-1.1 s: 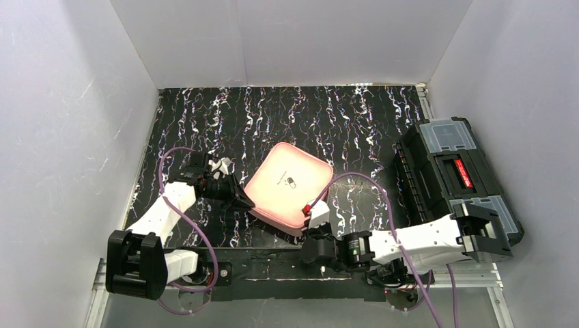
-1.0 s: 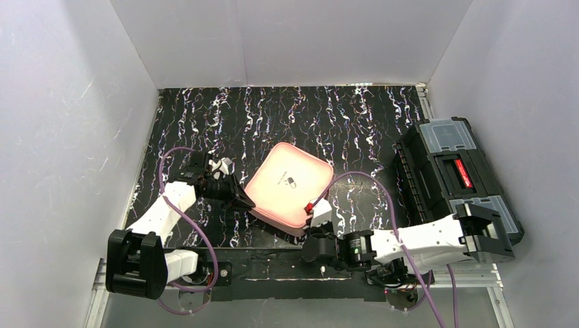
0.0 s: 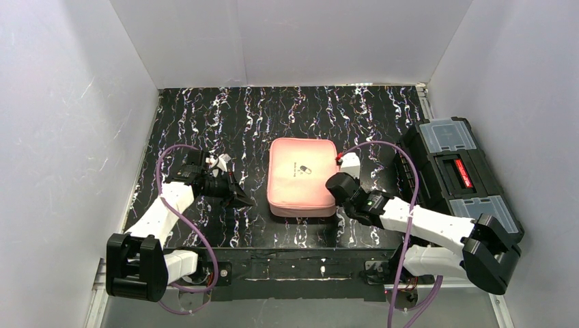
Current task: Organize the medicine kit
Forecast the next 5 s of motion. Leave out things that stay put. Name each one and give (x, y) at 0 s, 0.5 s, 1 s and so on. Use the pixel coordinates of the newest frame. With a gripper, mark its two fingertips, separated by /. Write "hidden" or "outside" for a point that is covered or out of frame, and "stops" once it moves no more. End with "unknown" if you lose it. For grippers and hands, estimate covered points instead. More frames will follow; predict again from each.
pink medicine kit case: (302, 178) (293, 179) (285, 182) (282, 185) (281, 188) (283, 189) (284, 190) (285, 190) (284, 189) stops
robot's left gripper: (253, 204)/(253, 204) (247, 207)/(257, 200) (246, 210)/(258, 202) (247, 210)/(257, 202) (251, 207)/(251, 206) (252, 208)/(253, 207) (252, 208)/(252, 208) (252, 205)/(252, 204) (250, 186)/(250, 185) (236, 182)/(249, 174) (232, 209)/(250, 198)
robot's right gripper: (341, 189)/(341, 189) (323, 203)/(323, 203) (297, 213)/(297, 213) (288, 221)/(288, 221) (285, 224)/(285, 224) (301, 219)/(301, 219) (331, 202)/(331, 202) (333, 207)/(333, 207) (318, 227)/(318, 227) (300, 232)/(300, 232) (286, 232)/(286, 232)

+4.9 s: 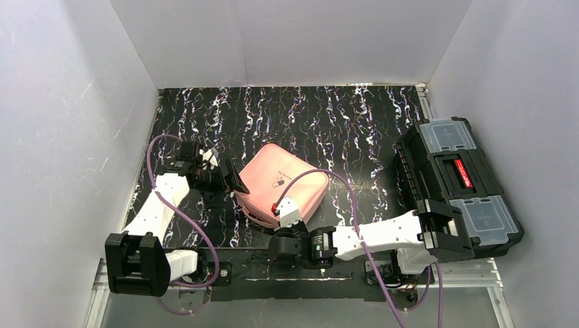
robot's left gripper: (229, 204)/(248, 193) (239, 211)/(255, 198) (247, 205)/(251, 201) (249, 203)/(249, 203) (250, 205)/(250, 204) (251, 205)/(251, 205) (251, 204)/(251, 204) (248, 205)/(252, 201) (246, 206)/(255, 198) (242, 205)/(254, 198) (233, 198)/(250, 192)
robot's right gripper: (289, 232)/(289, 232) (280, 233)/(280, 233) (279, 233)/(279, 233) (280, 234)/(280, 234) (297, 233)/(297, 233) (320, 207)/(320, 207) (331, 192)/(331, 192) (339, 185)/(339, 185) (341, 178)/(341, 178) (335, 169)/(343, 167) (334, 165)/(361, 163)

